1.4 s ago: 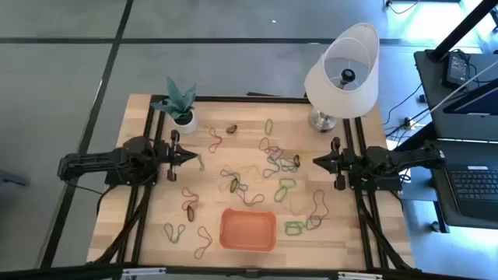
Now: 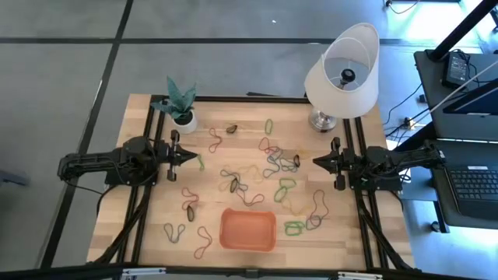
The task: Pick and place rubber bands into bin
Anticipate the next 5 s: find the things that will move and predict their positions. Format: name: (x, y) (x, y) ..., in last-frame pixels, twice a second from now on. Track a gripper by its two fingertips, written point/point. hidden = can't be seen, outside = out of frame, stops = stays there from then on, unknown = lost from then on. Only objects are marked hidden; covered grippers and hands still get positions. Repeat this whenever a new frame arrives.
green rubber band: (288, 183) (288, 183) (288, 183) (288, 183) (288, 183) (288, 183) hidden hidden hidden (235, 233) hidden
robot's right gripper: (313, 162)/(313, 161) (313, 162)/(313, 161) (317, 161)/(317, 161) (300, 145)/(300, 145) (297, 171)/(299, 170) (291, 181)/(296, 177) (292, 183)/(294, 181) (283, 172)/(283, 172) (258, 184)/(258, 184) (239, 224)/(239, 224) (246, 232)/(246, 232)

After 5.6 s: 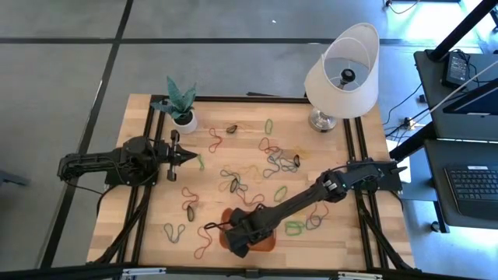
robot's left gripper: (198, 156)/(198, 156) (198, 156)/(198, 156) (198, 156)/(198, 156) (198, 156)/(198, 156) (197, 156)/(197, 156) (201, 157)/(201, 157) (231, 126)/(231, 126) (243, 126)/(243, 126) (236, 117)/(236, 118) (233, 122)/(235, 128) (230, 126)/(232, 130)
robot's right gripper: (247, 232)/(250, 228) (252, 225)/(256, 219) (251, 208)/(252, 206) (258, 196)/(258, 195) (291, 199)/(291, 199) (296, 199)/(296, 199) (306, 190)/(306, 190) (316, 183)/(316, 182) (314, 162)/(314, 162) (310, 160)/(310, 160) (308, 159)/(308, 159)

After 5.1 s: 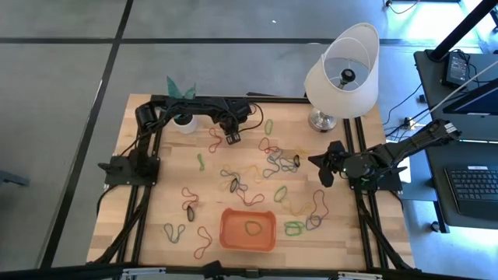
robot's left gripper: (230, 126)/(232, 130) (230, 127)/(230, 128) (242, 151)/(242, 151) (251, 202)/(251, 203) (247, 225)/(247, 226) (248, 217)/(248, 223) (241, 195)/(241, 195) (219, 188)/(219, 188) (196, 176)/(196, 176) (191, 174)/(191, 174) (190, 172)/(190, 173)
robot's right gripper: (308, 159)/(308, 159) (308, 159)/(308, 159) (308, 164)/(308, 164) (308, 169)/(308, 169) (310, 175)/(310, 175) (310, 175)/(310, 175) (310, 176)/(310, 175) (298, 184)/(298, 184) (299, 206)/(300, 203) (298, 216)/(299, 210) (300, 217)/(300, 216)

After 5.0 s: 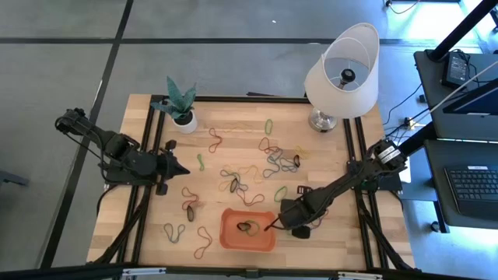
robot's left gripper: (190, 172)/(190, 173) (184, 167)/(184, 167) (185, 162)/(185, 162) (186, 161)/(186, 161) (185, 163)/(185, 163) (185, 163)/(185, 163) (185, 165)/(185, 165) (197, 177)/(197, 177) (204, 180)/(204, 180) (198, 188)/(200, 189) (197, 200)/(201, 202)
robot's right gripper: (300, 217)/(300, 216) (296, 213)/(296, 213) (256, 210)/(256, 210) (252, 226)/(252, 226) (248, 228)/(248, 228) (252, 228)/(252, 223) (262, 214)/(262, 214) (285, 194)/(285, 194) (308, 181)/(308, 181) stops

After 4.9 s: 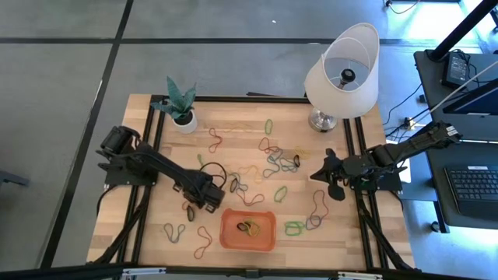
red rubber band: (190, 198) (190, 198) (191, 198) hidden hidden hidden hidden hidden (239, 222) stops
robot's left gripper: (197, 200)/(200, 202) (195, 196)/(199, 199) (197, 196)/(197, 196) (214, 193)/(214, 193) (239, 194)/(239, 194) (249, 218)/(249, 218) (242, 225)/(242, 225) (242, 221)/(242, 226) (238, 198)/(238, 198) (215, 180)/(215, 180) (194, 164)/(194, 164)
robot's right gripper: (311, 179)/(311, 178) (310, 179)/(310, 178) (309, 179)/(309, 178) (310, 179)/(309, 178) (310, 179)/(310, 178) (310, 179)/(310, 178) (310, 179)/(310, 178) (310, 179)/(310, 178) (309, 179)/(309, 178) (300, 184)/(300, 184) (299, 204)/(299, 204)

